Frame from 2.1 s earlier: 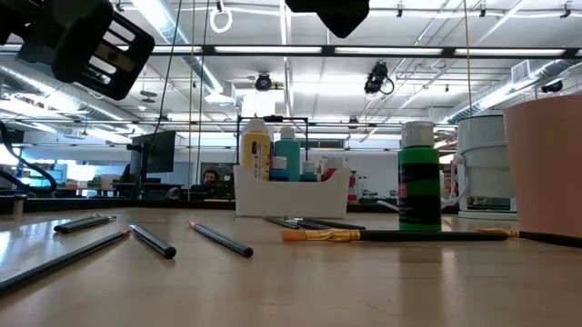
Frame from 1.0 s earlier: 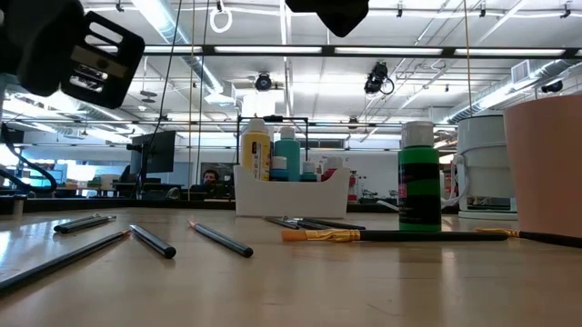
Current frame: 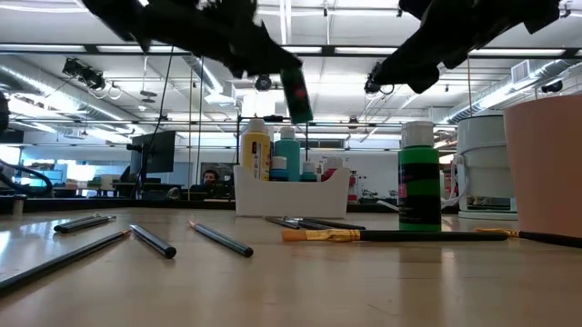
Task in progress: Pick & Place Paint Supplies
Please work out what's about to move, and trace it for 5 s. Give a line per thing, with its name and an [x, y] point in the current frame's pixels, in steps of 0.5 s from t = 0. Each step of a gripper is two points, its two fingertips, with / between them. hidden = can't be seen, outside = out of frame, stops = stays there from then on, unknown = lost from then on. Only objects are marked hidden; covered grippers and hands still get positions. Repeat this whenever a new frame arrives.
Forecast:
teal-green paint bottle: [295, 90] [279, 156] [276, 172] [275, 172] [273, 174] [272, 174] [270, 176] [267, 184] stops
robot's left gripper: [296, 72]/[300, 68] [285, 134]/[291, 132] [278, 150]/[284, 151] [275, 151]/[282, 152] [276, 152]/[283, 153] [283, 152]/[288, 152] [272, 156]/[279, 157] [271, 162]/[278, 162] [269, 157]/[276, 159] [295, 109]/[301, 107] [297, 107]/[303, 104]
robot's right gripper: [384, 67]/[375, 80] [378, 69]/[370, 79] [377, 61]/[368, 73] [376, 59]/[367, 71] [376, 59]/[367, 71] [376, 59]/[367, 70] [376, 59]/[367, 70] [376, 59]/[367, 70] [375, 60]/[367, 71] [385, 48]/[372, 63] [427, 78]/[394, 97]

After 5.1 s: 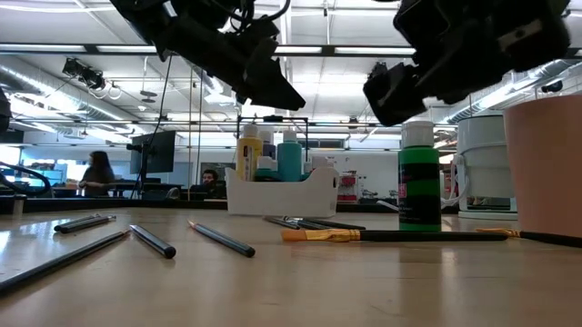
bright green paint bottle: [419, 178] [419, 178] [419, 178] [419, 178] [394, 161] [310, 95] [282, 116] [279, 176] [277, 185] stops
robot's left gripper: [297, 107]/[303, 104] [297, 108]/[302, 106] [297, 108]/[302, 106] [297, 108]/[302, 106] [297, 108]/[302, 106] [263, 70]/[266, 68] [236, 24]/[238, 20] [230, 51]/[232, 48] [229, 55]/[231, 52] stops
robot's right gripper: [417, 90]/[385, 106] [419, 102]/[384, 113] [424, 111]/[389, 121] [424, 123]/[391, 134] [410, 121]/[390, 127] [318, 36]/[314, 44] [285, 93]/[292, 94] [274, 154]/[282, 155] [264, 160]/[272, 162] [262, 144]/[272, 145] [279, 59]/[284, 64]

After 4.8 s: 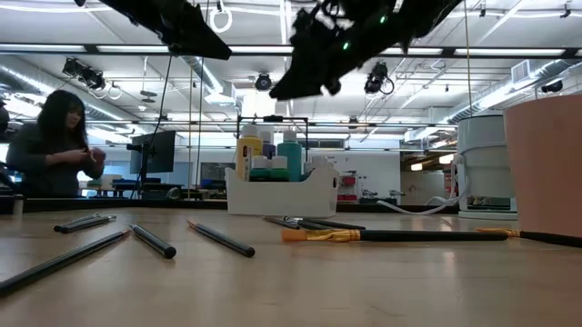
black paint bottle: hidden hidden hidden hidden hidden hidden hidden hidden [388, 72] [283, 126] [297, 152]
robot's right gripper: [269, 94]/[276, 97] [303, 26]/[303, 34] outside outside/[477, 4] outside outside outside outside outside/[345, 5] [273, 89]/[276, 92] [289, 119]/[294, 122]

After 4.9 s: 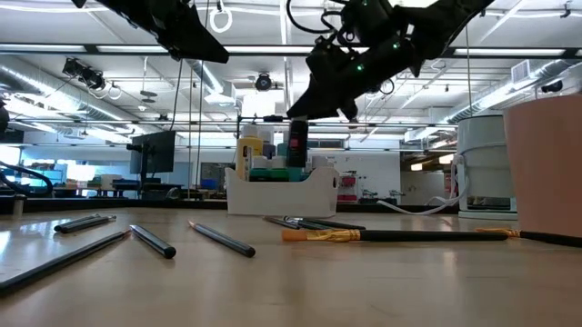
black paint bottle: [297, 145] [295, 177] [297, 183] stops
black paintbrush with silver ferrule: [326, 223] [326, 223] [326, 223] [326, 223] [326, 223] [326, 223] [329, 223] [340, 222] [351, 221] [351, 124] [434, 34]
robot's right gripper: [288, 115]/[293, 118] [282, 150]/[288, 152] [285, 157]/[292, 160] [281, 147]/[288, 151] [264, 83]/[269, 95] [296, 164]/[304, 170] [282, 209]/[292, 210] [282, 220]/[291, 218] [289, 215]/[290, 215] [292, 117]/[292, 118] [367, 12]/[367, 12]

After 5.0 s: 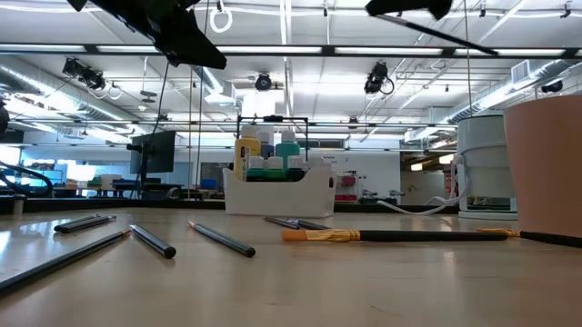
black paintbrush with silver ferrule: [434, 34] [475, 74] [505, 96] [532, 114] [547, 135] [562, 157] [568, 165] [568, 165] hidden hidden hidden
pink cup: [564, 166] [564, 166] [571, 166] [577, 166] [577, 166] [577, 166] [577, 166] [577, 166] [512, 144] [376, 120] [342, 160]
robot's left gripper: [224, 66]/[225, 62] [225, 63]/[225, 59] [227, 59]/[227, 55] [227, 60]/[227, 55] [227, 60]/[227, 55] [230, 53]/[231, 48] [230, 54]/[231, 48] [230, 53]/[231, 47] [235, 43]/[235, 38] [238, 34]/[239, 29] [238, 34]/[239, 28]
robot's right gripper: [367, 12]/[367, 12] [410, 37]/[410, 37] [440, 76]/[440, 76] [454, 63]/[451, 64] outside outside outside/[580, 90] outside/[578, 117] [538, 91]/[536, 92] [394, 83]/[394, 83] [355, 126]/[355, 126]

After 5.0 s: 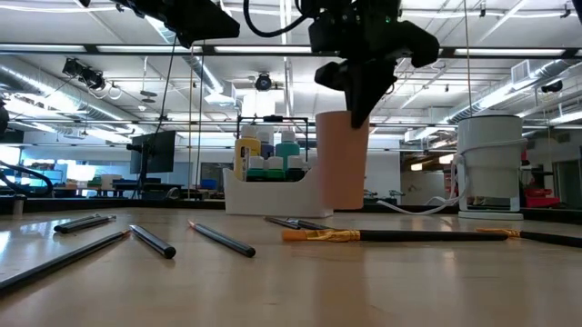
pink cup: [342, 160] [340, 167] [338, 173] stops
black paintbrush with gold ferrule: [547, 238] [547, 238] [547, 238] [547, 238] [547, 238] [547, 238] [547, 238] [547, 238] [555, 238] [558, 239] [573, 240]
robot's right gripper: [355, 126]/[355, 126] [354, 134]/[353, 134] [354, 130]/[348, 132] [358, 109]/[351, 114] [413, 43]/[407, 56] [460, 46]/[451, 59] [507, 130]/[498, 142] [488, 195]/[481, 200] [491, 231]/[484, 232] [491, 236]/[489, 236] [489, 196]/[488, 197]

